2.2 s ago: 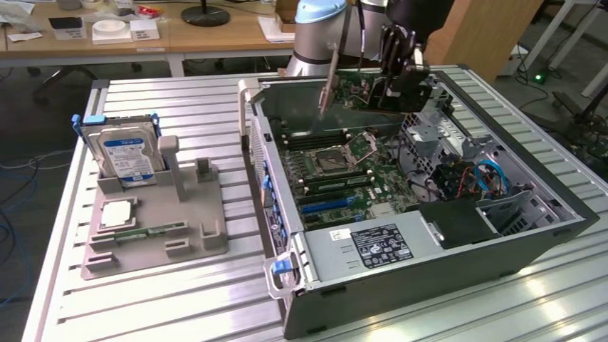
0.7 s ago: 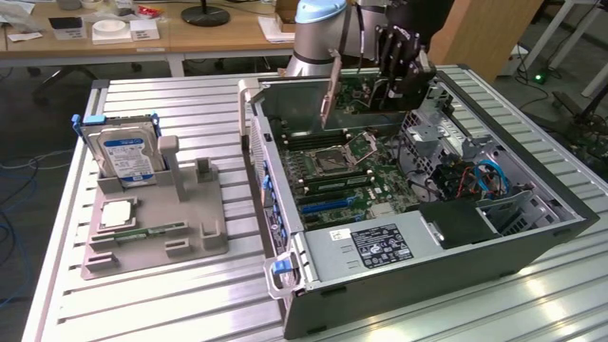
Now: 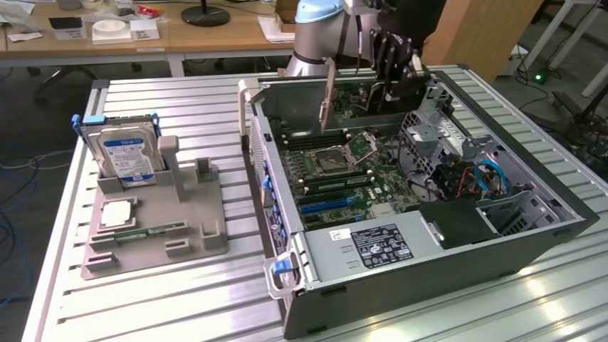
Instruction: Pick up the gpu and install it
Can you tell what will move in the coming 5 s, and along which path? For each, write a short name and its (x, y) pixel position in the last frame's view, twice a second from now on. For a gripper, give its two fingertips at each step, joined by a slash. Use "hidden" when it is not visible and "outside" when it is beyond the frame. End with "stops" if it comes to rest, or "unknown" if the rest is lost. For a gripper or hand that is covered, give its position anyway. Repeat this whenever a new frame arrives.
green graphics card: (373, 97) (371, 103) (370, 108) (369, 113) (367, 117) (366, 122) (363, 126) (360, 130) (356, 133) (354, 136) (351, 140)
gripper: (378, 104)/(382, 111) (376, 109)/(381, 116) (375, 115)/(380, 122) (374, 119)/(378, 127) (373, 124)/(377, 132) (371, 129)/(376, 136) (369, 133)/(373, 140) (366, 137)/(370, 144) (365, 138)/(369, 145) (357, 141)/(360, 149) (357, 146)/(361, 154)

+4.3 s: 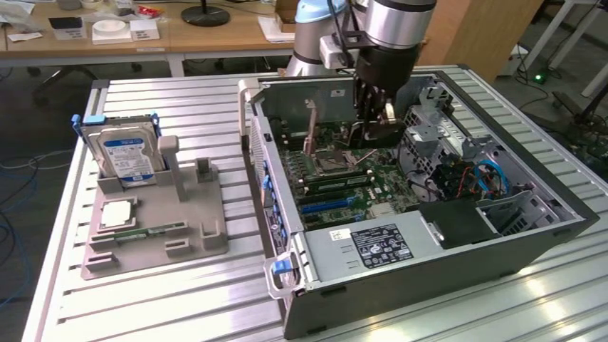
green graphics card: (354, 135) (352, 139) (350, 143) (348, 146) (346, 152) (343, 157) (341, 162) (338, 168) (337, 173) (335, 177) (333, 180)
gripper: (359, 140)/(362, 147) (357, 145)/(361, 152) (356, 146)/(360, 154) (353, 151)/(356, 158) (353, 156)/(356, 165) (347, 162)/(350, 170) (346, 169)/(349, 177) (345, 175)/(349, 183) (344, 178)/(348, 186) (342, 181)/(345, 189) (339, 182)/(342, 191)

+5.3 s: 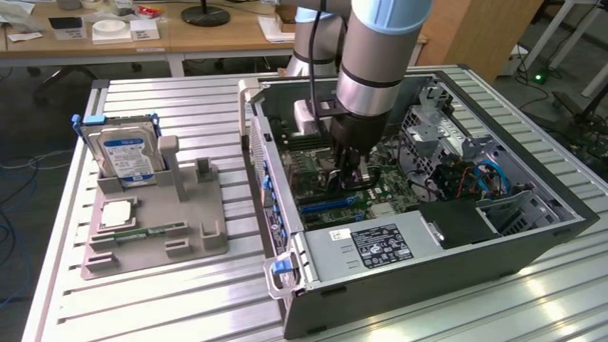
gripper: (338, 184)/(341, 192) (337, 186)/(340, 195) (335, 188)/(338, 196) (334, 190)/(337, 198) (332, 192)/(335, 200) stops

